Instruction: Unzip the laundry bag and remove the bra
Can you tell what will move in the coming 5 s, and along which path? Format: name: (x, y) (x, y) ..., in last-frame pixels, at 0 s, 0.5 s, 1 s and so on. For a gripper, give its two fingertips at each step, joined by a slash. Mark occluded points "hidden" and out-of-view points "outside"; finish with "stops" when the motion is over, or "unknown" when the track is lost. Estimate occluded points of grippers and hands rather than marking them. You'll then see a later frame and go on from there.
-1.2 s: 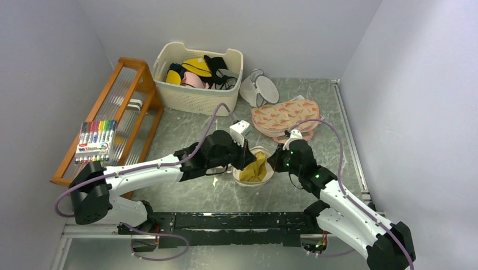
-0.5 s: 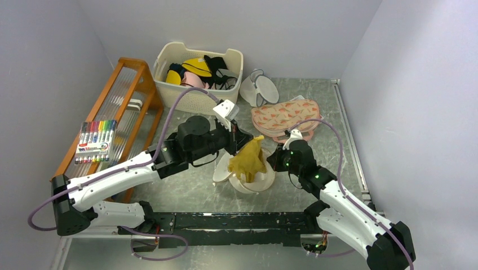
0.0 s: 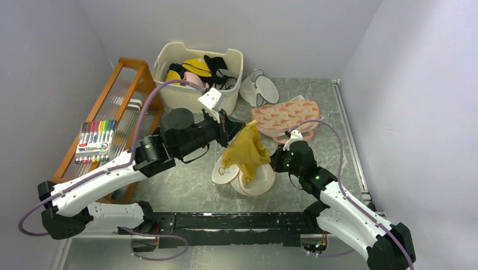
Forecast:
yellow bra: (246, 152) (213, 124) (221, 109) (211, 70) (191, 53) (188, 63) (195, 64) (208, 65) (210, 68) stops
robot's left gripper: (245, 123)/(245, 123) (218, 96)/(218, 96) (226, 81)/(226, 81) (208, 33)/(208, 33) (183, 12)/(183, 12) (197, 36)/(197, 36) (231, 69)/(231, 69) (224, 74)/(233, 76) (201, 87)/(219, 91) (204, 149)/(220, 152) (203, 173)/(214, 171)

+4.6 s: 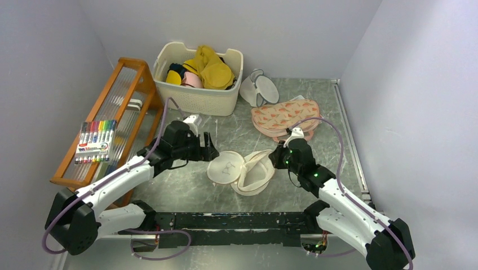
round cream mesh laundry bag: (241, 172) (241, 172) (240, 163) (241, 156) (244, 160) (245, 166) stops
robot's left gripper: (203, 153)/(218, 154) (205, 173)/(215, 170) (210, 165)/(210, 165) (214, 130)/(214, 130) (238, 158)/(238, 158) (250, 179)/(250, 179) (246, 149)/(256, 169) (202, 115)/(220, 123) (134, 55)/(161, 56) (119, 54)/(148, 55) (122, 56)/(150, 58)
robot's right gripper: (270, 155)/(270, 155) (267, 154)/(273, 154) (265, 148)/(280, 147) (271, 136)/(286, 135) (279, 137)/(295, 137) (289, 136)/(305, 137) (290, 136)/(306, 137) (283, 134)/(304, 135) (292, 100)/(320, 101) (302, 86)/(332, 89) (302, 88)/(332, 91)

